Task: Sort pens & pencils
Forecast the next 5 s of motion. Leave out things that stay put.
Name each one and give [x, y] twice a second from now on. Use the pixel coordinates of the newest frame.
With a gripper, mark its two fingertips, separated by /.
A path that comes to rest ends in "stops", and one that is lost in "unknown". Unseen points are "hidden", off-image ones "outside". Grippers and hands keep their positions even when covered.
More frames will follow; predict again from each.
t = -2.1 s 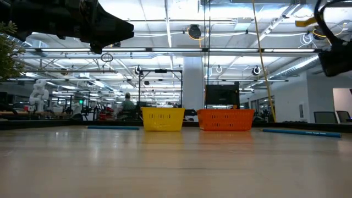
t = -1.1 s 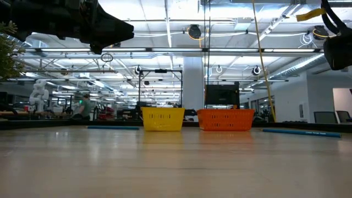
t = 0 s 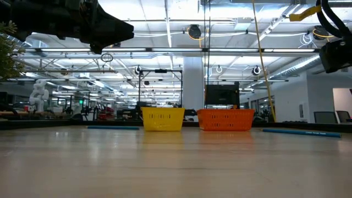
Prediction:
blue pencil: hidden hidden hidden hidden [313, 95] [238, 69] [228, 67] [217, 56] [220, 73] [226, 93] [226, 100]
robot's left gripper: [133, 34]/[133, 28] [133, 34]/[133, 28] [133, 34]/[133, 28] [133, 35]/[133, 29] [133, 34]/[133, 28] [134, 28]/[133, 21] [145, 24]/[144, 17] [145, 25]/[144, 18] [145, 25]/[144, 18] [145, 27]/[144, 20] [145, 27]/[144, 21]
robot's right gripper: outside outside outside outside [293, 79]/[293, 79] [220, 29]/[220, 29] [222, 28]/[222, 28] [214, 18]/[214, 18] [212, 48]/[212, 48] [215, 72]/[215, 72] [216, 73]/[216, 73]

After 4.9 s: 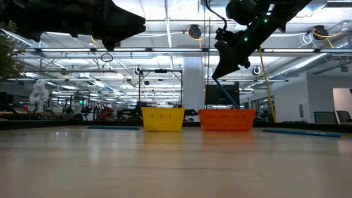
blue pencil: [228, 96] [219, 118] stops
robot's left gripper: [145, 27]/[144, 20] [145, 28]/[144, 22] [145, 30]/[144, 24] [132, 25]/[131, 19] [128, 26]/[127, 19] stops
robot's right gripper: [216, 73]/[216, 73] [216, 74]/[218, 74] [218, 63]/[222, 64] [227, 45]/[228, 50] [235, 47]/[235, 52] [251, 91]/[251, 93] [262, 108]/[263, 108] [262, 113]/[264, 113] [261, 119]/[265, 119] [261, 123]/[265, 123] [266, 125]/[266, 125]

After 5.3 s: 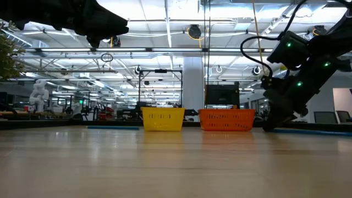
blue pencil: [304, 133] [309, 119] [271, 61] [254, 51] [245, 52] [228, 65] [221, 90] [221, 103] [221, 119] stops
robot's left gripper: [128, 29]/[126, 22] [128, 29]/[126, 23] [131, 20]/[130, 12] [144, 21]/[144, 13] [144, 21]/[144, 13] [144, 21]/[143, 13] [144, 22]/[143, 14] [144, 23]/[143, 16] [144, 25]/[143, 18] [129, 23]/[128, 16] [128, 30]/[127, 23]
robot's right gripper: [265, 122]/[265, 122] [261, 98]/[261, 98] [245, 28]/[245, 28] [236, 14]/[236, 14] [235, 15]/[235, 15] [205, 35]/[205, 35] [202, 71]/[202, 71] [203, 82]/[203, 82] [204, 74]/[207, 74] [228, 45]/[228, 51] [245, 34]/[243, 42]

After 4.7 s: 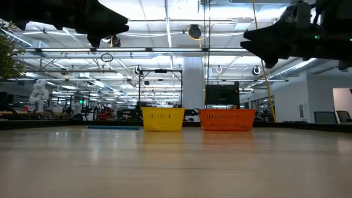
blue pencil: [112, 128] [112, 128] [112, 128] [112, 128] [112, 128] [112, 128] [113, 127] [105, 124] [101, 110] [110, 83] [138, 32]
robot's left gripper: [128, 27]/[127, 20] [128, 30]/[127, 23] [101, 90]/[104, 89] [87, 117]/[90, 118] [91, 122]/[92, 123] [90, 123]/[91, 123] [86, 127]/[86, 128] [79, 128]/[79, 128] [64, 118]/[64, 118] [81, 96]/[81, 96] [124, 45]/[124, 45]

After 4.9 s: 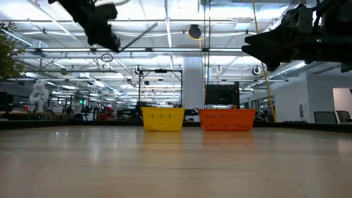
blue pencil: [138, 37] [139, 10] [140, 16] [187, 39] [205, 32] [210, 35] [216, 39] [225, 42] [240, 52] [236, 55] [221, 72]
robot's left gripper: [117, 55]/[117, 55] [134, 38]/[134, 38] [134, 46]/[134, 46] [174, 67]/[174, 67] [195, 60]/[195, 60] [196, 71]/[196, 71] [197, 71]/[197, 71] [169, 52]/[169, 46] [125, 32]/[123, 25] [121, 30]/[119, 23] [121, 30]/[119, 23]
robot's right gripper: [244, 39]/[242, 46] [244, 39]/[242, 46] [244, 39]/[242, 46] [216, 45]/[215, 51] [210, 38]/[209, 46] [208, 27]/[207, 36] [207, 34]/[207, 35] [220, 35]/[220, 36] [233, 45]/[233, 45] [233, 46]/[233, 46] [215, 68]/[216, 68]

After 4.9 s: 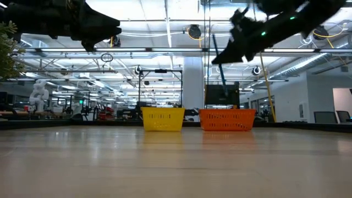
blue pencil: [220, 65] [223, 97] [218, 117] stops
robot's left gripper: [121, 29]/[119, 22] [121, 30]/[119, 24] [121, 31]/[119, 24] [121, 31]/[119, 25] [121, 31]/[119, 24] [122, 29]/[121, 21] outside outside outside outside outside
robot's right gripper: [215, 58]/[216, 58] [221, 91]/[221, 91] [227, 97]/[228, 96] [220, 65]/[223, 69] [235, 32]/[232, 41] [236, 32]/[233, 41] [236, 32]/[233, 41] [236, 33]/[233, 42] stops

